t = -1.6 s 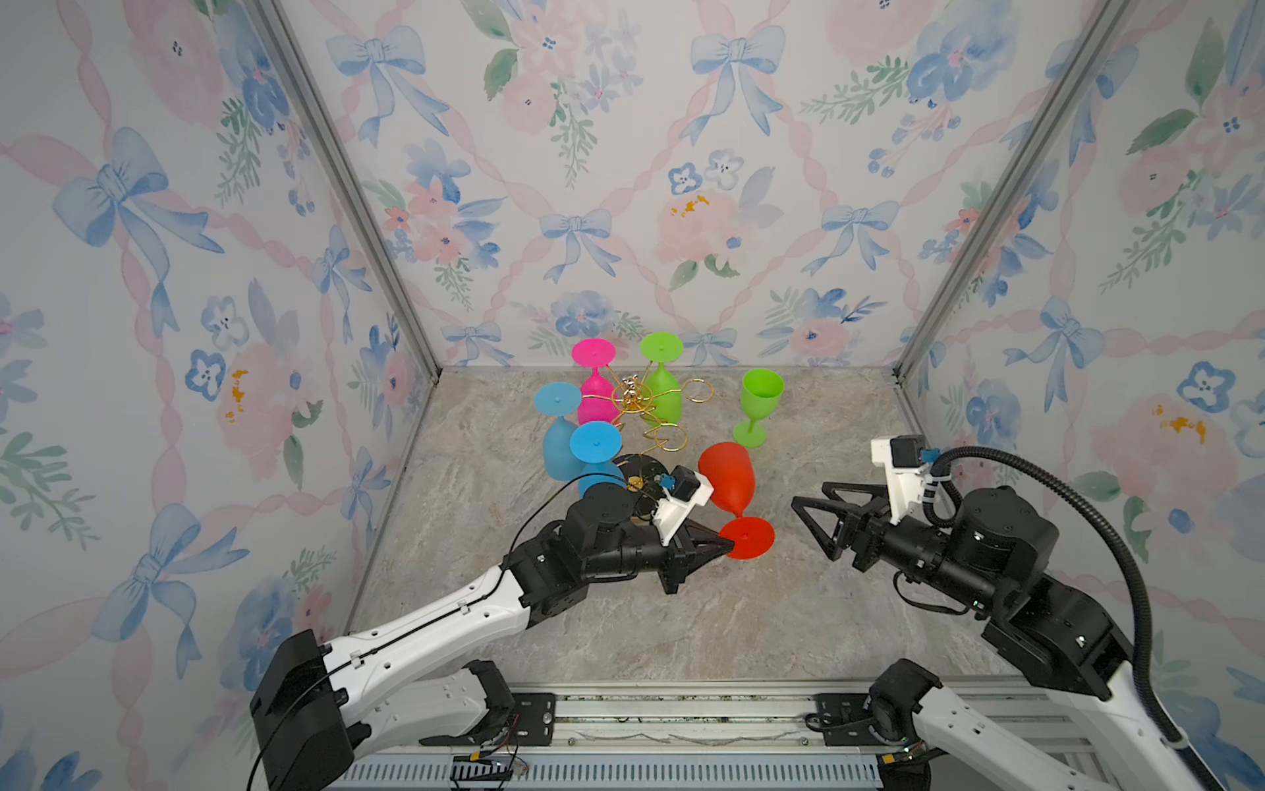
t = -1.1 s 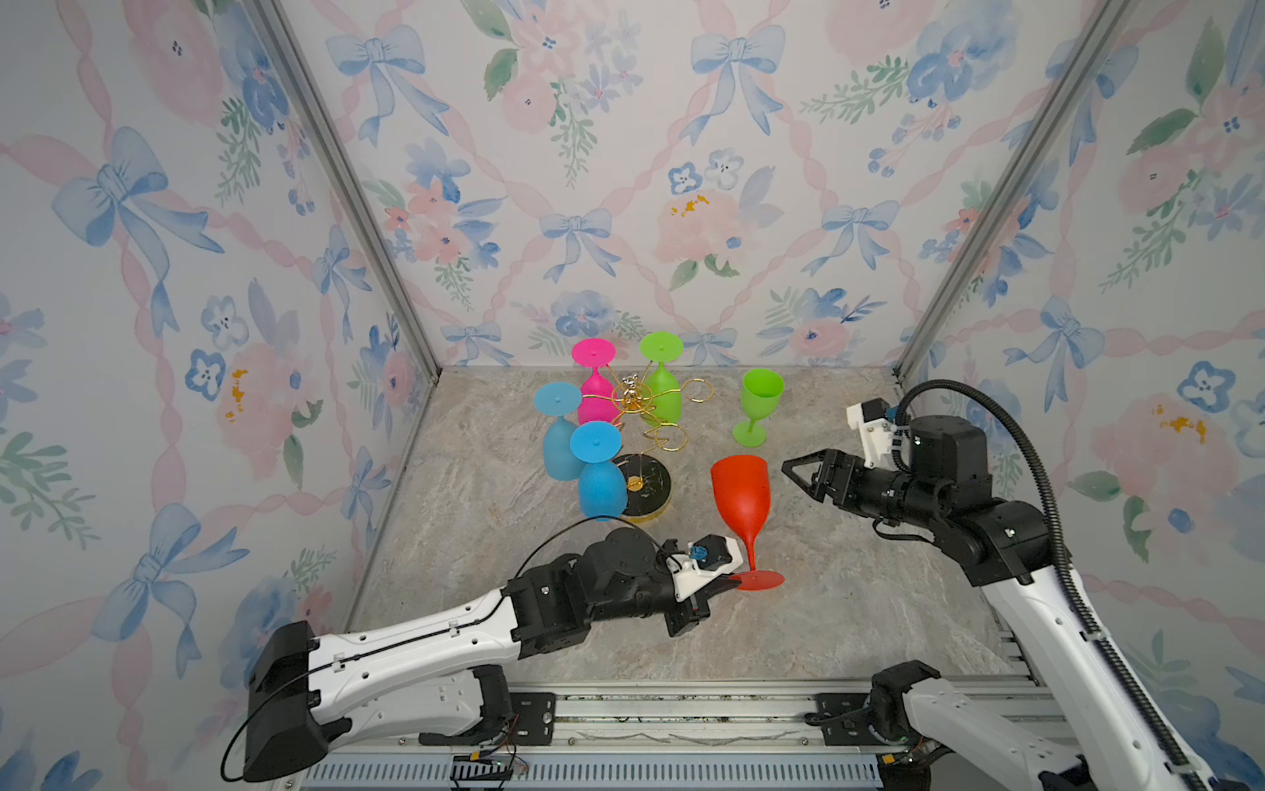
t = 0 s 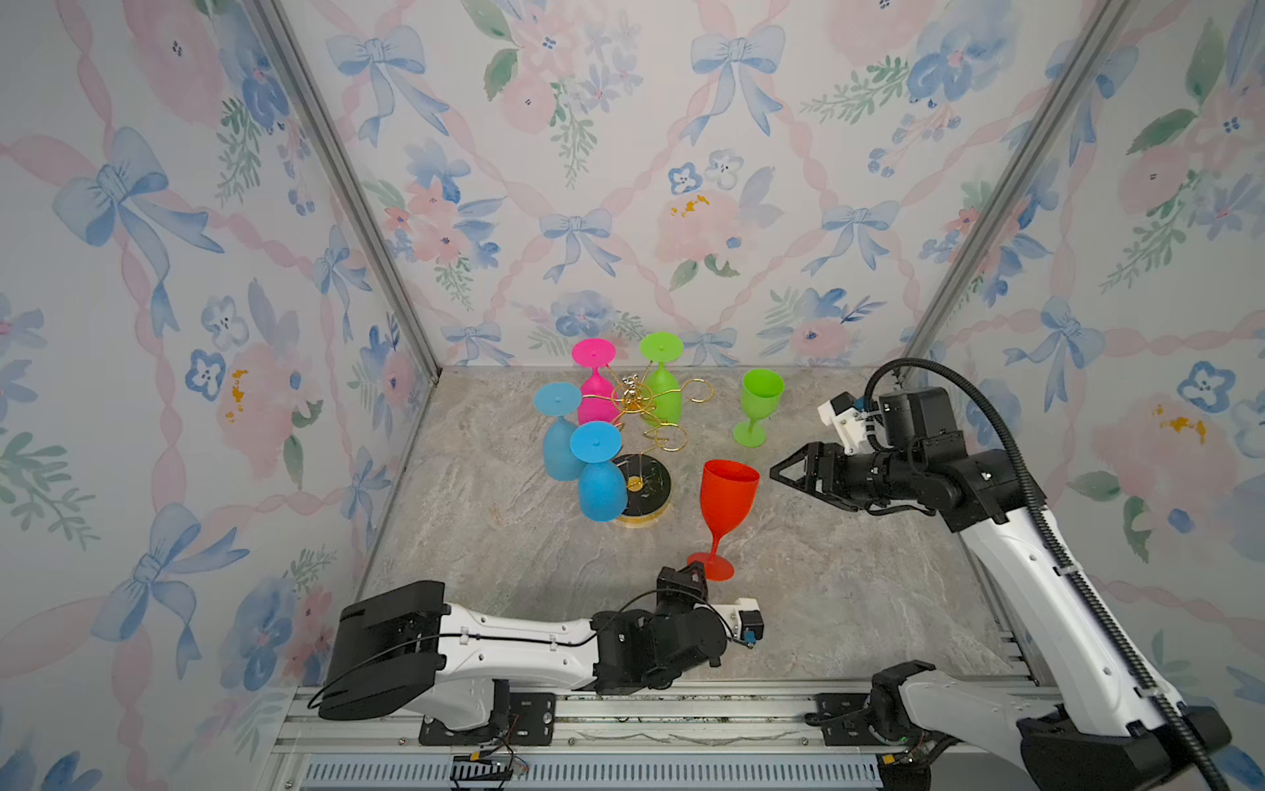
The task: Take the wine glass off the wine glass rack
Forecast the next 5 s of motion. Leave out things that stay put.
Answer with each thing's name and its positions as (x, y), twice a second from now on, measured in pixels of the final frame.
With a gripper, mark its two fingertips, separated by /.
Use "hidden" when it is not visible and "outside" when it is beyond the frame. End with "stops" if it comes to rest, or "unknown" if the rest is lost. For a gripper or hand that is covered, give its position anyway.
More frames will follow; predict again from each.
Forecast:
red wine glass: (723, 508) (726, 507) (729, 506) (729, 506) (727, 508) (729, 510) (731, 512) (747, 499) (784, 479) (813, 454) (822, 432)
robot's left gripper: (699, 563)/(699, 565) (693, 555)/(693, 557) (693, 555)/(693, 556) (692, 554)/(691, 556) (687, 553)/(686, 554) (682, 557)/(679, 562) (693, 559)/(684, 572) (702, 551)/(699, 580) (682, 530)/(715, 579) (601, 512)/(654, 545) (564, 505)/(619, 523)
robot's right gripper: (772, 472)/(797, 484) (764, 469)/(784, 479) (762, 474)/(774, 479) (762, 481)/(769, 484) (760, 490)/(764, 492) (758, 500)/(760, 501) (761, 499)/(762, 500) (782, 484)/(783, 484) (823, 467)/(824, 467) (848, 444)/(850, 445) (854, 418)/(856, 418)

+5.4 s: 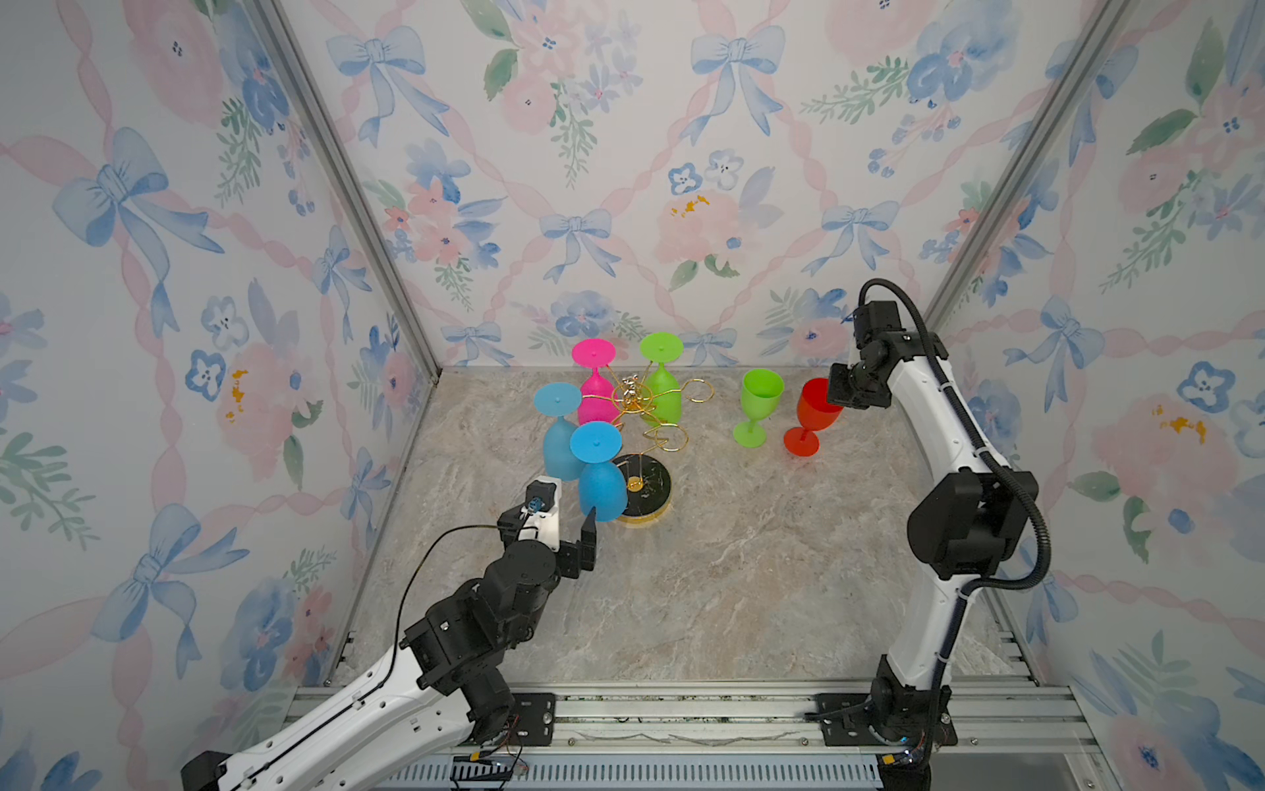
robot's left gripper: (537, 500)/(593, 510) (493, 495)/(550, 490) (483, 495)/(539, 487) (485, 494)/(541, 487) (489, 494)/(543, 488) (490, 494)/(545, 488) (493, 494)/(549, 488) (507, 467)/(561, 459) (533, 450)/(579, 440) (519, 447)/(547, 428) (544, 459)/(559, 444)
robot's right gripper: (844, 399)/(846, 399) (836, 391)/(838, 391) (831, 393)/(833, 393) (830, 392)/(833, 393) (823, 384)/(833, 387) (826, 371)/(851, 377) (823, 394)/(862, 401) (757, 465)/(793, 453) (756, 470)/(791, 459) stops

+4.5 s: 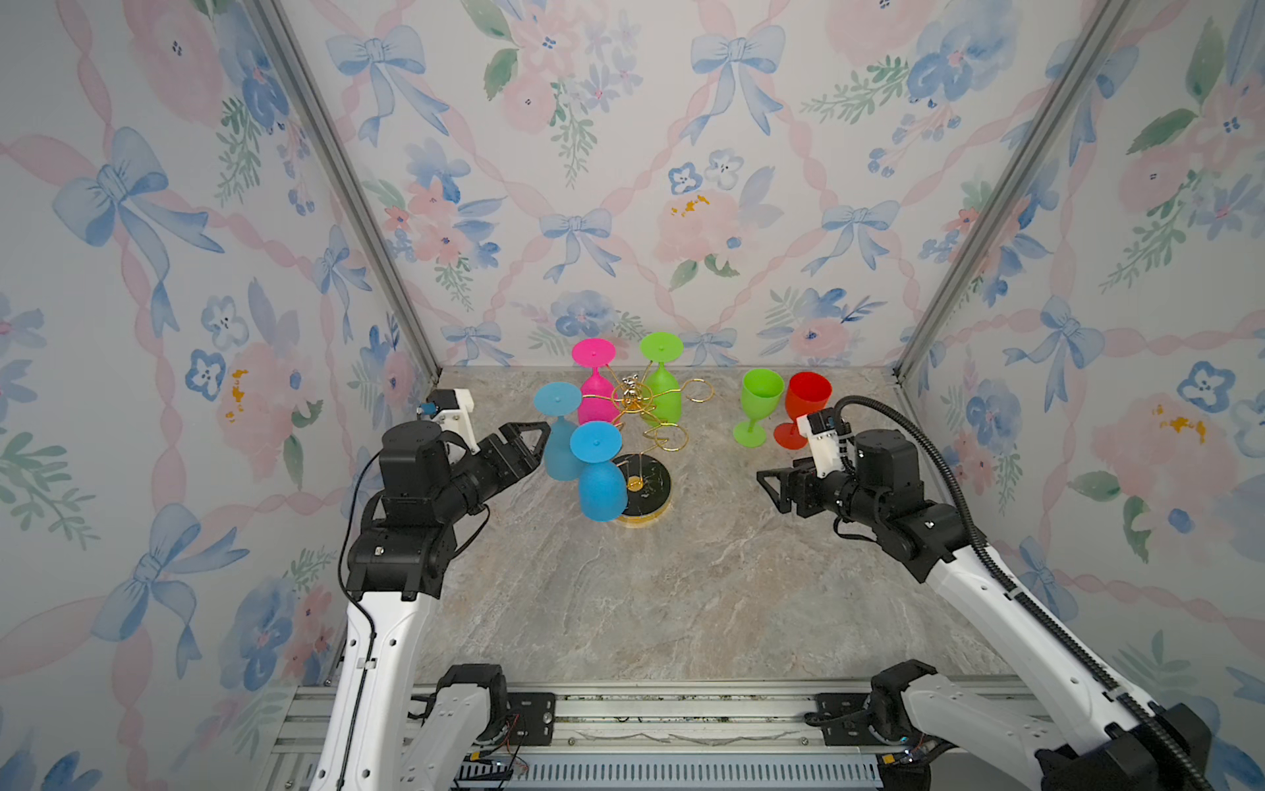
robot's left gripper: (519, 447)/(547, 428) (544, 459)/(559, 444) (565, 457)/(577, 445) (566, 452)/(575, 440) (573, 448)/(579, 439) (576, 447)/(579, 441) (577, 444)/(578, 443) stops

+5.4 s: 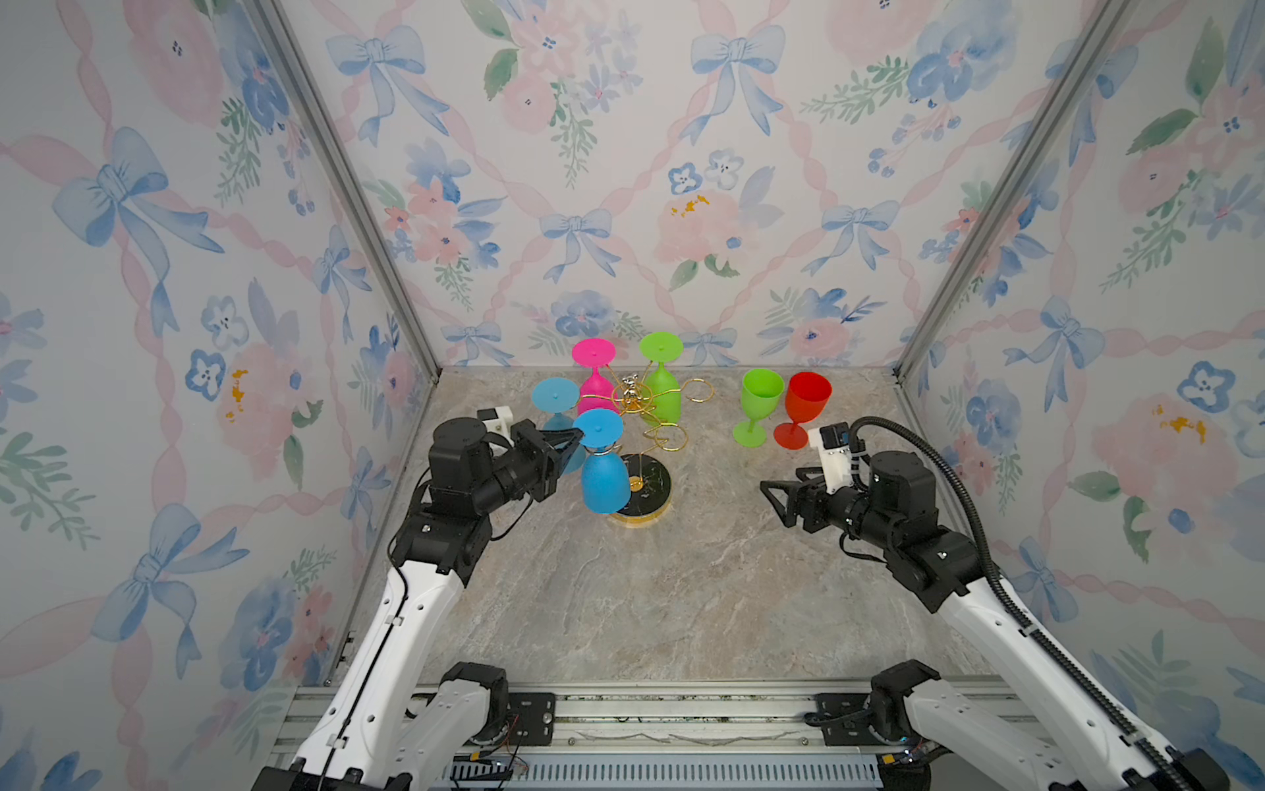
blue wine glass: (603, 465) (611, 457) (605, 459) (597, 459) (581, 457) (565, 468) (563, 483) (593, 503) (644, 515) (710, 523) (743, 526)
robot's left gripper: (579, 435)/(579, 433) (586, 427)/(586, 424) (582, 426)/(582, 424) (579, 425)/(580, 423) (565, 426)/(566, 424) (539, 440)/(539, 438) (546, 455)/(546, 453) (579, 479)/(580, 478) (637, 492)/(639, 491) (716, 516)/(717, 516) (766, 551)/(767, 553)
robot's right gripper: (761, 485)/(796, 473) (762, 485)/(796, 473) (762, 485)/(796, 473) (762, 486)/(796, 474) (763, 486)/(797, 474) (762, 486)/(797, 474) (762, 486)/(797, 474) (762, 488)/(796, 477) (763, 485)/(798, 477) (778, 483)/(817, 479) (815, 486)/(859, 493)

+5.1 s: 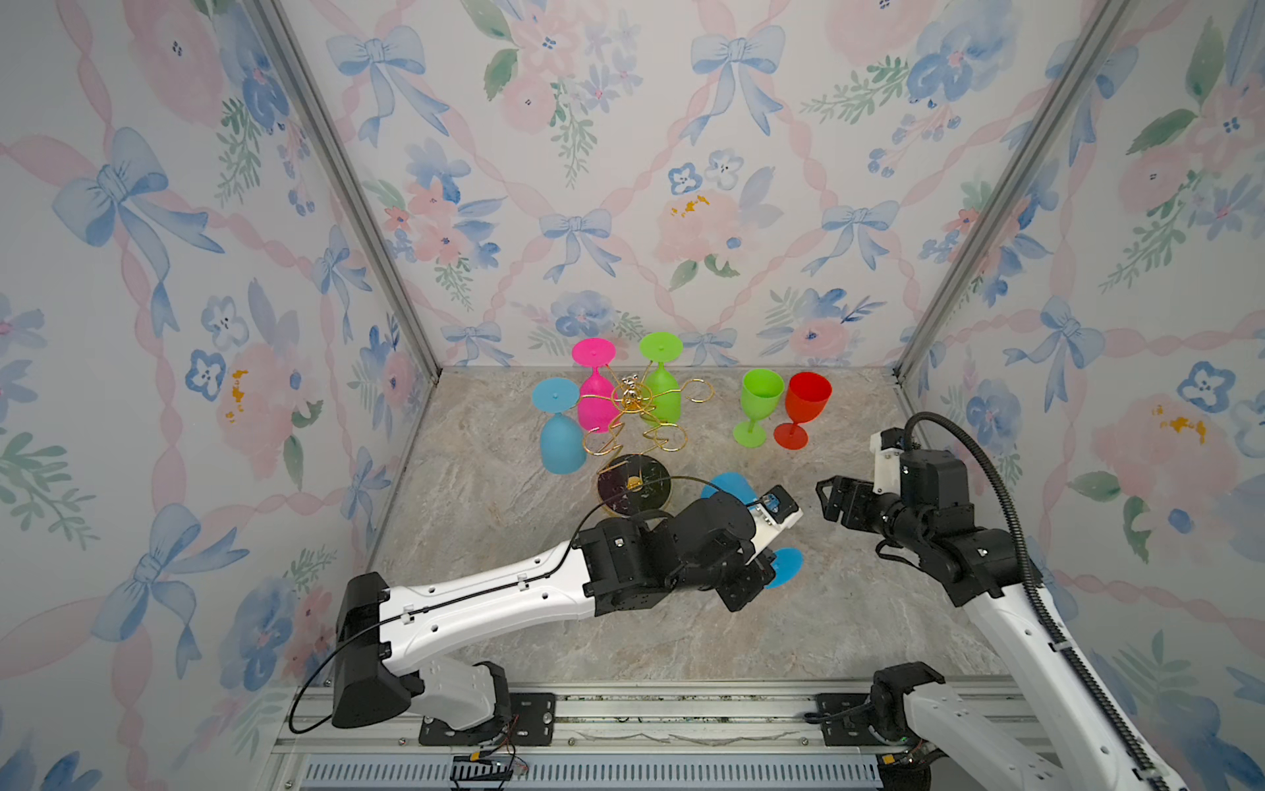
blue wine glass: (747, 526) (742, 516) (737, 508) stops
robot's left gripper: (769, 554)/(771, 557) (786, 573)/(787, 576) (746, 575)/(746, 577) (734, 572)/(734, 574) (724, 571)/(723, 572) stops
robot's right gripper: (819, 486)/(864, 494) (825, 490)/(871, 501) (824, 484)/(868, 493) (800, 468)/(839, 476) (786, 471)/(820, 483) (765, 479)/(796, 489) (760, 478)/(784, 486) (754, 478)/(772, 483) (755, 480)/(768, 485) stops

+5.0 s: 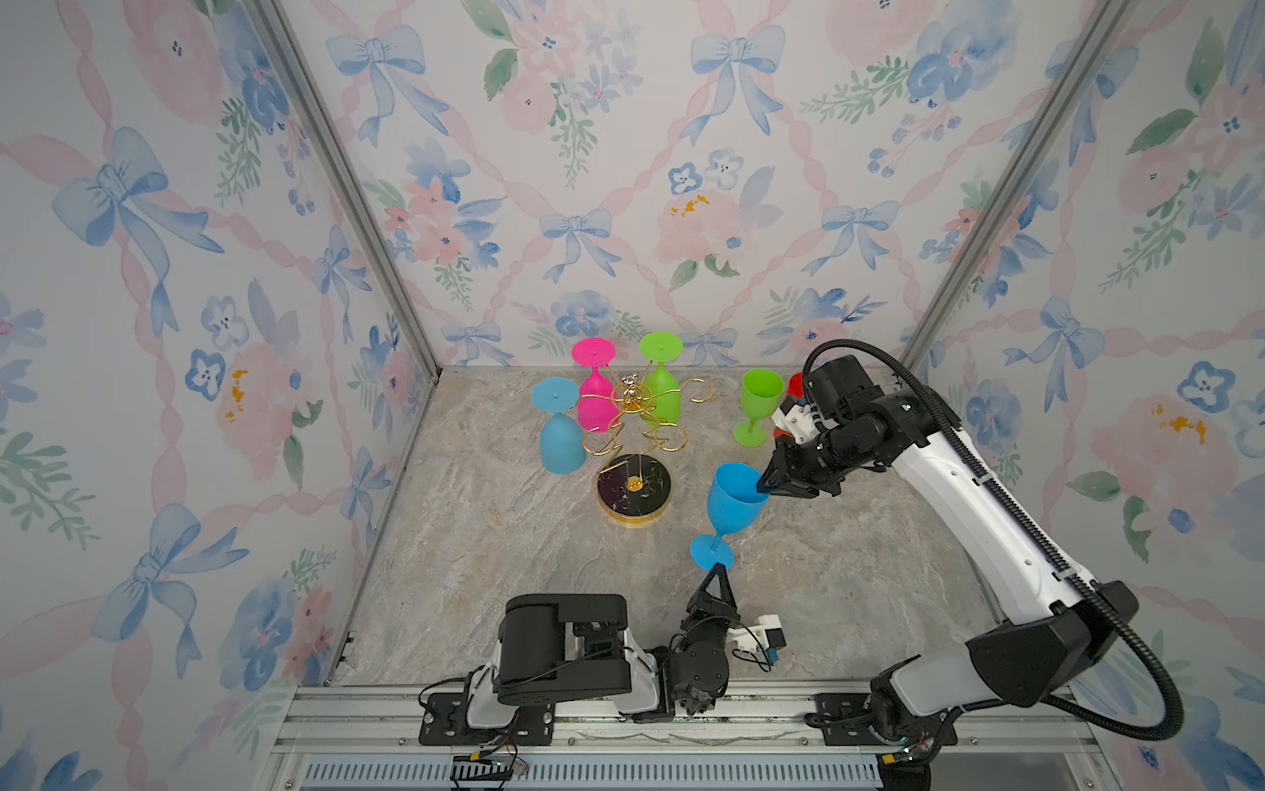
blue wine glass: (731, 510) (729, 506) (758, 487) (787, 469) (831, 459) (863, 440) (869, 417) (860, 409) (852, 407) stops
robot's left gripper: (723, 566)/(722, 566) (722, 564)/(719, 567) (727, 548)/(725, 565) (735, 519)/(760, 565) (671, 511)/(712, 559) (609, 503)/(659, 536) (574, 501)/(628, 521) (527, 492)/(586, 498) (480, 488)/(537, 478) stops
robot's right gripper: (758, 488)/(764, 490) (763, 490)/(766, 491) (776, 479)/(778, 479) (823, 460)/(824, 460) (870, 451)/(872, 451) (901, 430)/(903, 430) (901, 403)/(903, 403) (888, 398)/(889, 398) (882, 396)/(883, 396) stops

